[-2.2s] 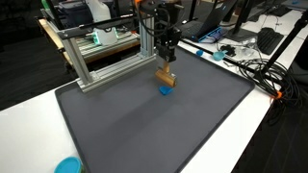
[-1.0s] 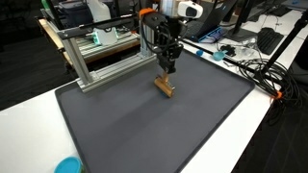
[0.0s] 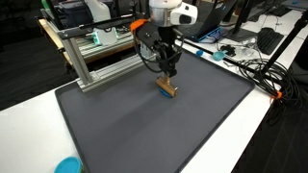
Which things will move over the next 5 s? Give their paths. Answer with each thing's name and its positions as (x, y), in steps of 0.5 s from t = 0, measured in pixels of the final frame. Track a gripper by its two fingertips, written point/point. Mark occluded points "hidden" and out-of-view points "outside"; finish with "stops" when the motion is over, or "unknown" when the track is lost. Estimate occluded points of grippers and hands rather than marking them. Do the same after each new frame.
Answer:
wooden roller: (167, 86) (167, 86) (167, 86) (167, 86) (173, 82) (178, 78) (175, 79) (170, 81) (166, 84) (161, 88) (160, 90)
gripper: (170, 69)/(164, 63) (166, 71)/(160, 65) (166, 71)/(160, 65) (168, 70)/(162, 65) (171, 69)/(165, 63) (178, 66)/(172, 60) (181, 57)/(174, 53) (169, 65)/(163, 60) (171, 66)/(164, 61) (168, 70)/(161, 65) (167, 71)/(161, 66)

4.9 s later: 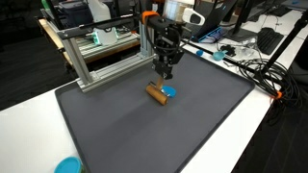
wooden roller: (158, 92) (171, 79) (172, 81) (171, 84) (171, 84) (171, 84) (171, 84) (169, 85) (168, 86) (163, 89) (155, 93)
gripper: (167, 71)/(160, 67) (179, 58)/(172, 54) (180, 61)/(174, 57) (180, 65)/(174, 60) (181, 65)/(174, 60) (181, 65)/(175, 60) (181, 65)/(174, 60) (177, 67)/(171, 62) (177, 67)/(171, 62) (176, 68)/(170, 63) (170, 72)/(165, 66)

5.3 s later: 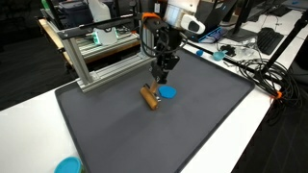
wooden roller: (151, 95) (162, 76) (160, 51) (152, 44) (149, 38) (146, 31) (142, 31) (137, 33) (134, 36) stops
gripper: (162, 76)/(158, 70) (170, 55)/(167, 49) (159, 15)/(158, 13) (151, 17)/(151, 16) (148, 8)/(153, 6) outside (135, 0)/(144, 1) (133, 6)/(142, 6) (130, 13)/(138, 12) (127, 12)/(134, 10) (123, 12)/(134, 9)

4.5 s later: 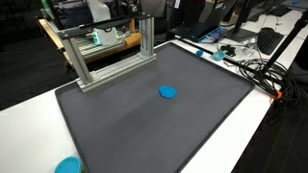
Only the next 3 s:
wooden roller: (132, 35) (132, 34) (132, 27) (131, 30) (132, 34) stops
gripper: (127, 12)/(135, 10) (124, 12)/(134, 9) (114, 4)/outside (119, 8)/(133, 2) (122, 17)/(136, 11) (121, 16)/(135, 10) (118, 8)/(134, 3)

